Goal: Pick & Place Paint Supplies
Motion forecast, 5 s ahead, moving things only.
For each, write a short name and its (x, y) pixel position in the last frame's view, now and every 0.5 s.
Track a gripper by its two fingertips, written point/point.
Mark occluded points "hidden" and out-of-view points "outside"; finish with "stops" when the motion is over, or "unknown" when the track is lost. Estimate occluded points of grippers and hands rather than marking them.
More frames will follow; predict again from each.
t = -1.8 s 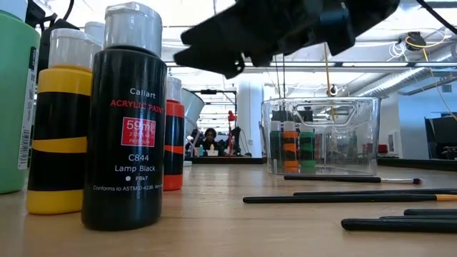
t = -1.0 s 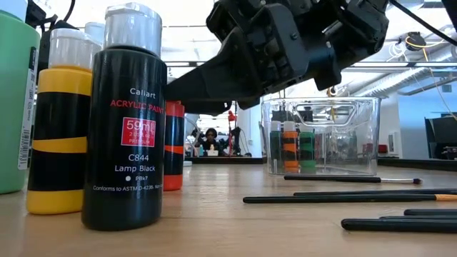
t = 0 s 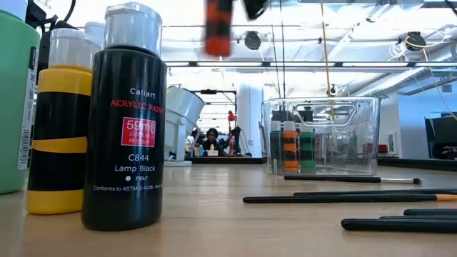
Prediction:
red paint bottle with black tape: (218, 19) (307, 45) (318, 108) (317, 123) (318, 130) (320, 132) (323, 137) (322, 144) stops
robot's right gripper: outside (300, 10)/(300, 13) (311, 74)/(314, 75) (309, 94)/(313, 93) (308, 101)/(312, 99) (310, 101)/(314, 99) (315, 104)/(320, 103) (314, 102)/(321, 100) (305, 75)/(310, 75) (302, 28)/(301, 30) (339, 19)/(339, 20)

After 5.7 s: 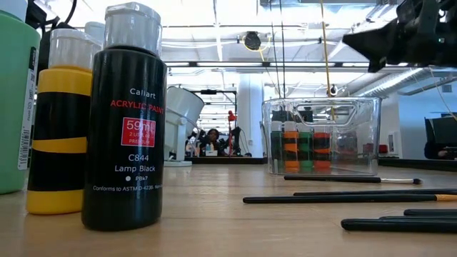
robot's left gripper: (127, 80)/(127, 80) (127, 77)/(127, 77) (128, 74)/(128, 74) (123, 16)/(123, 16) (165, 23)/(165, 23) (165, 53)/(162, 50) (160, 88)/(148, 85) (151, 110)/(140, 109) (153, 112)/(143, 111) (143, 112)/(131, 111) (147, 103)/(135, 103)
robot's right gripper: (343, 42)/(343, 42) (343, 43)/(343, 43) (342, 49)/(342, 49) (342, 49)/(342, 49) (342, 52)/(342, 52) (342, 52)/(342, 52) (342, 52)/(342, 52) (342, 53)/(342, 53) (342, 58)/(342, 58) stops

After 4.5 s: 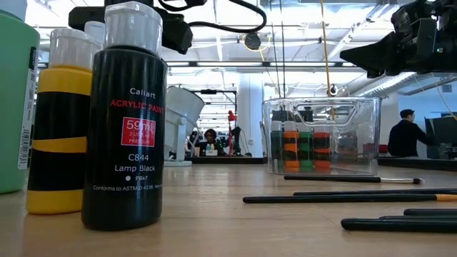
robot's left gripper: (143, 112)/(131, 111) (147, 103)/(135, 103) (182, 65)/(176, 58) (181, 67)/(175, 59) (185, 44)/(181, 33) (180, 73)/(175, 64) (169, 84)/(167, 75) (160, 104)/(156, 101) (153, 102)/(147, 98) (157, 102)/(151, 99) (157, 108)/(149, 107)

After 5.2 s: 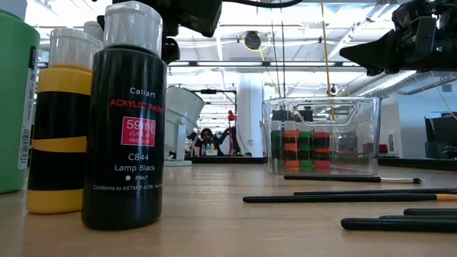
dark purple paint bottle: hidden hidden hidden hidden (226, 59) (243, 84) (260, 109) (274, 130) (276, 140) stops
clear plastic bin: (322, 136) (322, 136) (322, 136) (322, 136) (322, 136) (321, 136) (321, 136) (320, 136) (319, 136) (314, 136) (309, 136)
robot's left gripper: (157, 108)/(149, 107) (158, 108)/(149, 107) (157, 108)/(151, 106) (177, 73)/(172, 70) (225, 31)/(227, 29) (257, 62)/(260, 61) (265, 83)/(268, 83) (269, 96)/(271, 97) (270, 114)/(273, 116) (269, 112)/(271, 115) (284, 102)/(286, 106)

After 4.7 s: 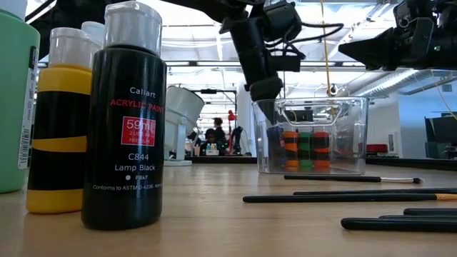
robot's left gripper: (274, 108)/(276, 111) (281, 103)/(283, 107) (275, 109)/(277, 111) (273, 108)/(275, 110) (273, 109)/(275, 110) (274, 116)/(277, 118) (271, 116)/(275, 120) (278, 96)/(282, 99) (220, 42)/(222, 43) (166, 26)/(166, 26) (158, 50)/(158, 50)
robot's right gripper: (340, 53)/(340, 53) (340, 54)/(340, 54) (340, 54)/(340, 54) (340, 55)/(340, 55) (340, 57)/(340, 57) (340, 57)/(340, 57) (340, 58)/(340, 58) (340, 58)/(340, 58) (340, 59)/(340, 59) stops

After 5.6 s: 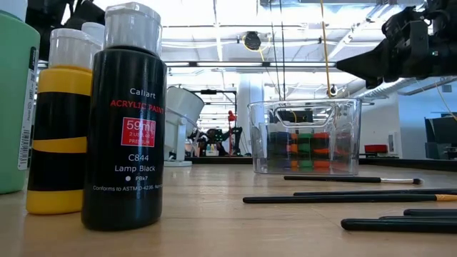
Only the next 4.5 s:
black-handled paintbrush: (396, 192) (396, 192) (396, 192) (396, 192) (396, 192) (396, 192) (395, 192) (392, 193) (392, 156) (279, 32)
robot's left gripper: (151, 65)/(150, 65) (151, 60)/(151, 59) (151, 59)/(151, 59) (151, 64)/(150, 64) (151, 61)/(151, 61) (151, 62)/(151, 62) (151, 63)/(151, 62) (151, 63)/(151, 62) (151, 63)/(151, 62) (152, 54)/(151, 54)
robot's right gripper: (339, 68)/(339, 69) (338, 72)/(338, 73) (331, 69)/(331, 69) outside (423, 37)/(411, 42) outside outside outside (450, 166)/(450, 166) (296, 22)/(296, 22)

